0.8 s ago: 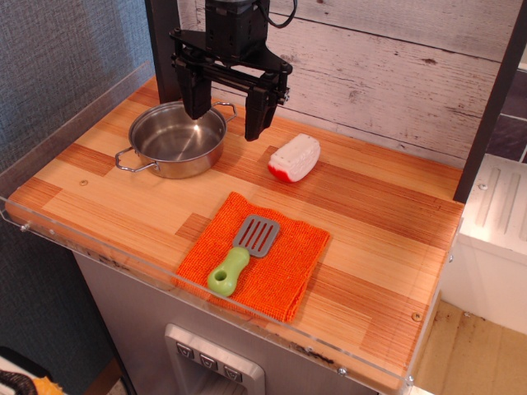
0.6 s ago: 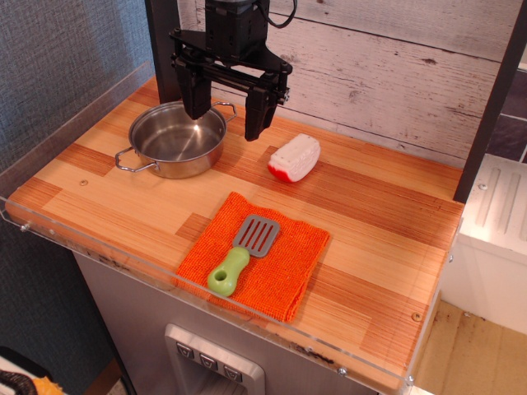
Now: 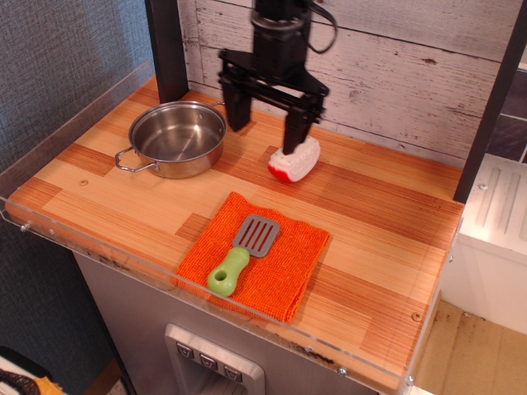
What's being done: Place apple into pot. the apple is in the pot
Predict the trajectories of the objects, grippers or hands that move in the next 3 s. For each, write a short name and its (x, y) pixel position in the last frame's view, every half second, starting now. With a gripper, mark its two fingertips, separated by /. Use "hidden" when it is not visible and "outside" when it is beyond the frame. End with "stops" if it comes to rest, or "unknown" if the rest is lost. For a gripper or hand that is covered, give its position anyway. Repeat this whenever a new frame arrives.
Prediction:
white and red apple slice: (294, 158) (293, 155) (286, 141) (280, 127) (251, 130) (216, 138) (195, 142)
black robot gripper: (237, 129)/(289, 153) (273, 134)/(319, 159) (266, 130)/(306, 150) (259, 126)/(293, 142) (226, 128)/(263, 144) (186, 131)/(228, 149) (161, 132)/(207, 151)

